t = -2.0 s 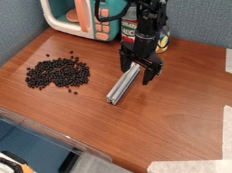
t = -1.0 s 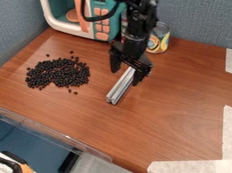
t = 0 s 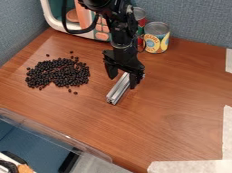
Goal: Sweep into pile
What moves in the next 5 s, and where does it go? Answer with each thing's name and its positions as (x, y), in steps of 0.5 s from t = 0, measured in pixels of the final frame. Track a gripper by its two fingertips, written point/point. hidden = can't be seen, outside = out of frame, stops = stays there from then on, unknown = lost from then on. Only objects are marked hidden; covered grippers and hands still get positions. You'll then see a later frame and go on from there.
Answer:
silver metal bar: (124, 84) (124, 84) (124, 84) (123, 83) (120, 80) (102, 74) (92, 72) (82, 69) (80, 68) (78, 69) (97, 77)
black beans: (58, 73) (58, 73) (58, 73) (58, 73) (58, 73) (58, 73) (56, 73) (53, 73) stops
black robot gripper: (112, 79)/(132, 88) (116, 78)/(134, 87) (117, 81)/(129, 87) (118, 82)/(128, 87) (115, 78)/(124, 85) (97, 73)/(106, 78) (87, 70)/(95, 76) (77, 67)/(85, 72) (74, 65)/(83, 71) (73, 66)/(81, 72) (91, 74)/(99, 81)

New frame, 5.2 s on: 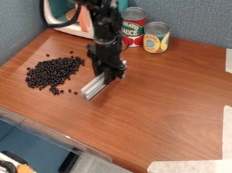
silver metal bar: (104, 80) (90, 87) (77, 82) (66, 75) (58, 71) (53, 72) (47, 69) (63, 69) (78, 69) (85, 63) (80, 61)
black beans: (52, 73) (52, 73) (51, 72) (49, 71) (46, 70) (44, 69) stops
black robot gripper: (99, 78)/(107, 85) (84, 85)/(92, 92) (74, 80)/(80, 87) (63, 74)/(69, 81) (56, 69)/(61, 76) (51, 70)/(56, 77) (45, 68)/(50, 75) (59, 67)/(66, 74) (72, 68)/(81, 73) (79, 62)/(89, 66) (74, 61)/(84, 64)

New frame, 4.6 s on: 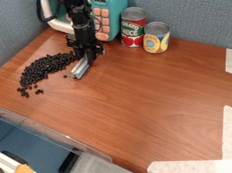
silver metal bar: (86, 61) (78, 61) (71, 61) (60, 63) (48, 66) (50, 70) (60, 74) (64, 81) (55, 87) (44, 82) (30, 76)
black beans: (43, 69) (42, 69) (41, 69) (37, 69) (32, 71) (30, 72) (30, 72) (30, 72) (30, 72) (30, 70) (27, 69)
black robot gripper: (80, 61)/(90, 64) (72, 61)/(83, 64) (65, 62)/(76, 64) (53, 65)/(65, 66) (42, 68)/(53, 69) (44, 71)/(55, 73) (54, 73)/(64, 77) (58, 80)/(67, 86) (51, 86)/(58, 93) (41, 80)/(47, 88) (27, 74)/(33, 82)

